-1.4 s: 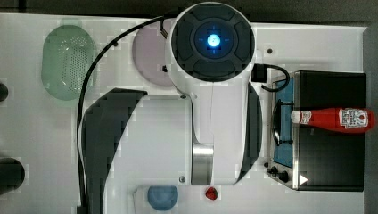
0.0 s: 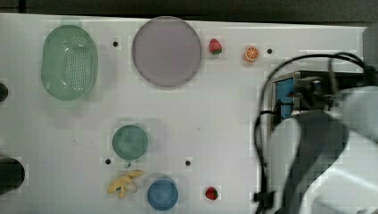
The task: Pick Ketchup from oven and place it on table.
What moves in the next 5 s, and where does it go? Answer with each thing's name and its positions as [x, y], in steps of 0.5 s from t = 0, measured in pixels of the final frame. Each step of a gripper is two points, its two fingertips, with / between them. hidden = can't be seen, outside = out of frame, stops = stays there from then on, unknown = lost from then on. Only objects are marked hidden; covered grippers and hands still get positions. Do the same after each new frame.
red ketchup bottle: [334, 120] [334, 120] [334, 120] [333, 120] [325, 116] [301, 100] [277, 84] [263, 76] hidden hidden hidden
gripper: [312, 132]/[301, 95] [354, 135]/[350, 99] [356, 140]/[357, 108] [351, 138]/[350, 108] [347, 136]/[348, 113] [348, 138]/[349, 115] [325, 114]/[322, 88] [246, 76]/[234, 52] [194, 94]/[178, 75] [197, 109]/[184, 93] [208, 128]/[197, 114]

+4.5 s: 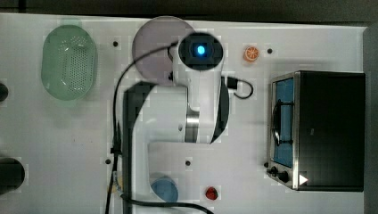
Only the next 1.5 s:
gripper: [197, 107]/[184, 91] [208, 128]/[197, 114] [209, 135]/[195, 117] [204, 123]/[187, 101]

